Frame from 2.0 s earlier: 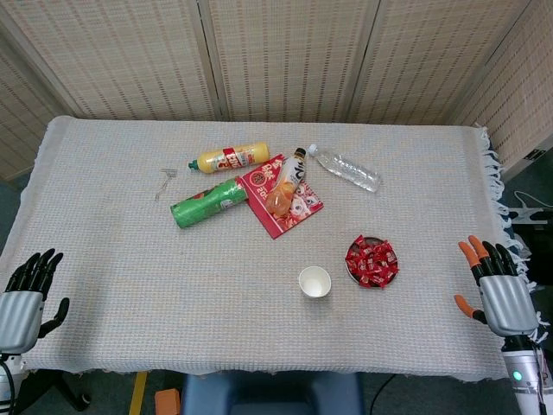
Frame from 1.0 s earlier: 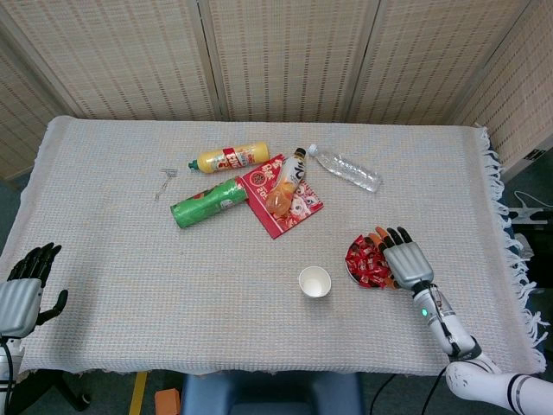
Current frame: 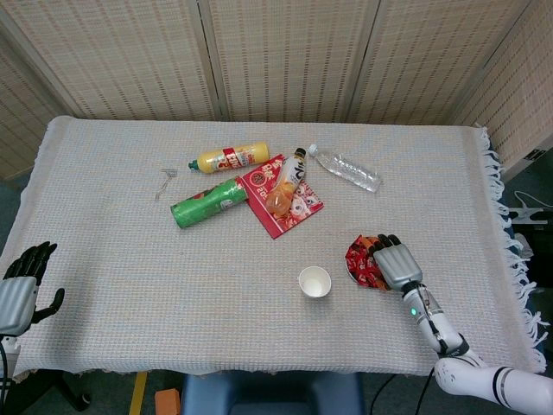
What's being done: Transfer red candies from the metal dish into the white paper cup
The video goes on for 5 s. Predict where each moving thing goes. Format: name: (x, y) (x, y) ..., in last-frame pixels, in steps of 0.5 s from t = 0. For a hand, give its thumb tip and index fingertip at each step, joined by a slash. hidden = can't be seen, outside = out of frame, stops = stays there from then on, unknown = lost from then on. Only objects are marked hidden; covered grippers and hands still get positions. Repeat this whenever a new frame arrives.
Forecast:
right robot hand: (378, 283)/(361, 239) (378, 283)/(359, 241) (376, 281)/(360, 246) (374, 279)/(361, 250) (373, 276)/(362, 252) (372, 274)/(363, 254) (370, 272)/(362, 254) (368, 270)/(361, 254) (364, 268)/(358, 256) (361, 266)/(353, 253) (350, 264)/(341, 248)

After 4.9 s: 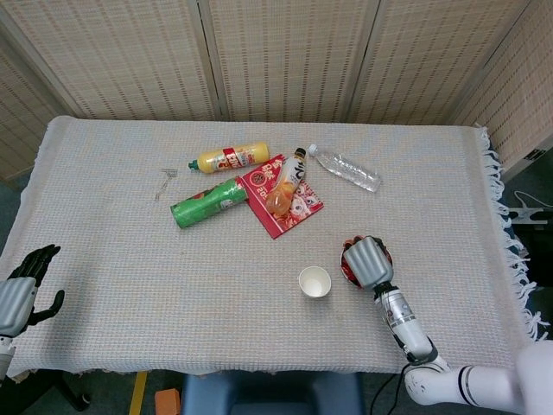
right robot hand: (356, 263)/(347, 247) (327, 269)/(318, 252) (317, 280)/(306, 265) (316, 283)/(304, 268) (317, 284)/(298, 254) (349, 279)/(332, 246) (357, 278)/(343, 251) (358, 279)/(346, 259) (358, 280)/(347, 263) (357, 278)/(348, 264) (356, 276)/(349, 264)

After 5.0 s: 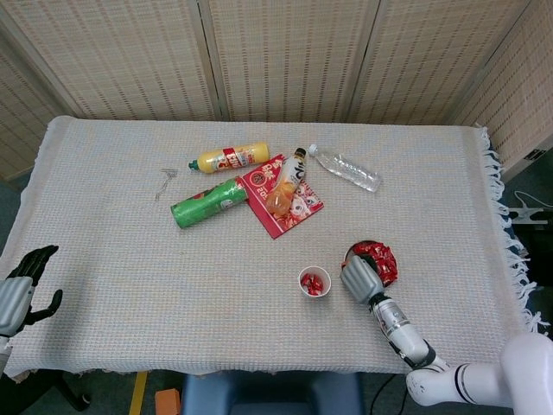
right robot hand: (356, 276)/(349, 264) (356, 276)/(350, 265) (363, 270)/(355, 258) (343, 264)/(333, 251) (318, 271)/(307, 257) (314, 274)/(302, 257) (310, 276)/(296, 256) (312, 273)/(296, 243) (352, 271)/(336, 231) (374, 275)/(366, 249) (372, 276)/(364, 250)

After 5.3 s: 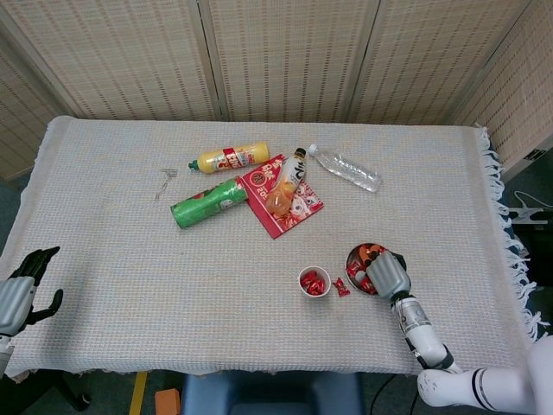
right robot hand: (371, 277)/(362, 250) (368, 276)/(360, 256) (365, 275)/(357, 262) (364, 276)/(358, 265) (363, 274)/(357, 264) (364, 271)/(357, 260) (356, 265)/(349, 254) (331, 267)/(323, 257) (314, 272)/(307, 261) (308, 274)/(302, 264) (308, 275)/(301, 265)

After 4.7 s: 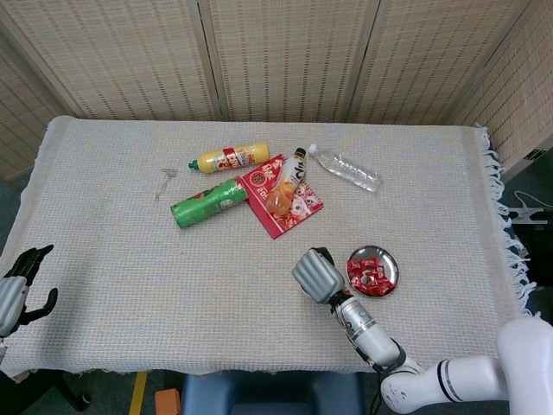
right robot hand: (308, 275)/(302, 265) (308, 275)/(301, 265) (307, 275)/(301, 263) (309, 278)/(301, 258) (307, 280)/(291, 254) (309, 277)/(290, 246) (327, 259)/(306, 227) (330, 247)/(310, 215) (340, 270)/(317, 240) (351, 289)/(331, 263) (347, 293)/(331, 270)

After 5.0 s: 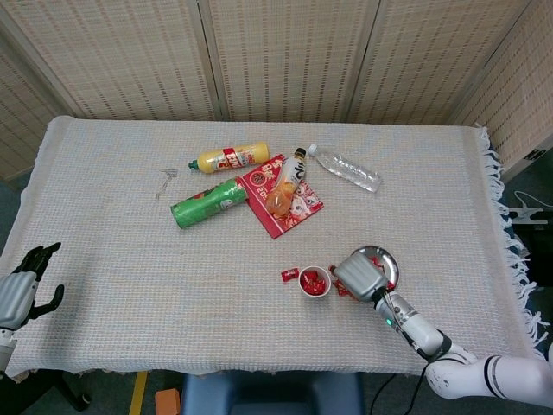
white paper cup: (314, 282) (314, 282) (314, 282) (314, 282) (314, 282) (314, 282) (314, 282) (314, 282) (314, 284) (319, 272) (326, 253)
red wrapped candy: (341, 287) (341, 287) (341, 289) (345, 283) (319, 278) (317, 279) (315, 279) (315, 279) (315, 281) (320, 269) (326, 250)
red wrapped candy: (313, 286) (313, 286) (313, 286) (313, 286) (313, 286) (313, 286) (313, 286) (313, 286) (312, 288) (317, 276) (324, 257)
right robot hand: (347, 293)/(331, 270) (345, 294)/(331, 272) (344, 295)/(333, 277) (348, 290)/(335, 270) (322, 282)/(313, 267) (321, 285)/(301, 252) (324, 295)/(298, 249) (324, 301)/(300, 258) (320, 300)/(304, 264) (322, 288)/(311, 253) (328, 269)/(320, 234)

